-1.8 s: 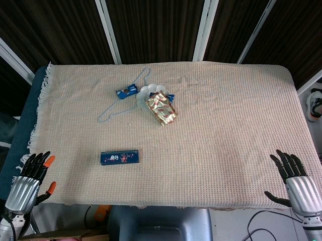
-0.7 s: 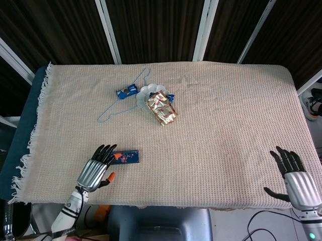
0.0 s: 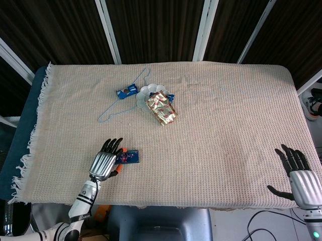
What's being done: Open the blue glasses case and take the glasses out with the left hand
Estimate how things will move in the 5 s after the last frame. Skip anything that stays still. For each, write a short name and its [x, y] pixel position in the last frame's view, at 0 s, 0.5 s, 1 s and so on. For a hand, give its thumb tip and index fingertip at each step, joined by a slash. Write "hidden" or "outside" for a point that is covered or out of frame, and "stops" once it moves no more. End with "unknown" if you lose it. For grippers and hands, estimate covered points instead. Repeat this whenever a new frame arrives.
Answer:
blue glasses case: [120, 157] [120, 158] [120, 158] [120, 154] [121, 151] [121, 150] [118, 154] [115, 167] [116, 175] [118, 178] [118, 178]
thin-framed glasses: hidden hidden hidden hidden [121, 159] [121, 159] [121, 161] [121, 170] [124, 175] [127, 176] [127, 176]
left robot hand: [121, 165]/[126, 150] [123, 164]/[126, 153] [123, 162]/[126, 154] [121, 153]/[125, 143] [116, 147]/[121, 136] [107, 156]/[113, 149] [102, 169]/[107, 163] [108, 183]/[113, 179] [118, 182]/[124, 178] [129, 168]/[135, 163] [139, 158]/[144, 153]
right robot hand: [268, 186]/[275, 149] [268, 186]/[276, 149] [268, 186]/[276, 149] [269, 186]/[276, 149] [269, 186]/[276, 148] [268, 186]/[275, 149] [267, 187]/[274, 150] [266, 188]/[273, 151] [267, 188]/[275, 151] [269, 188]/[278, 150] [272, 186]/[282, 148]

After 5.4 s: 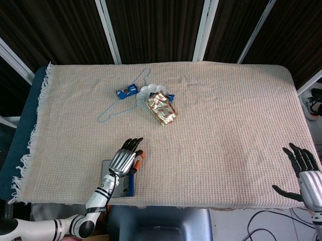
blue glasses case: [118, 178] [116, 179] [110, 180] [105, 180] [104, 181] stops
thin-framed glasses: [127, 176] [125, 176] [117, 174] [109, 171] [105, 172] [103, 173] stops
left robot hand: [139, 161]/[144, 157] [132, 161]/[135, 160] [118, 157]/[121, 157] [104, 154]/[106, 154] [94, 158]/[95, 159] [91, 164]/[94, 159] [102, 170]/[106, 158] [106, 172]/[111, 160] [107, 172]/[111, 161] stops
right robot hand: [273, 186]/[283, 148] [273, 186]/[283, 148] [272, 186]/[282, 149] [271, 186]/[280, 149] [270, 187]/[279, 149] stops

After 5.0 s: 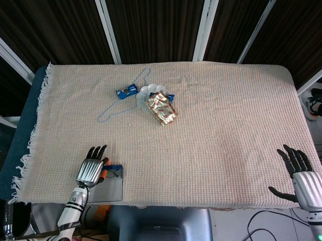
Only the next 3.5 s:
blue glasses case: [104, 184] [103, 179] [101, 167] [98, 159] [96, 153] [98, 146] [100, 142] [100, 142]
thin-framed glasses: [103, 173] [102, 169] [99, 159] [95, 155] [95, 165] [96, 171] stops
left robot hand: [106, 171]/[110, 164] [105, 166]/[108, 159] [101, 156]/[103, 149] [96, 148]/[99, 141] [95, 143]/[97, 136] [97, 135]/[99, 129] [100, 138]/[100, 123] [81, 163]/[80, 140]

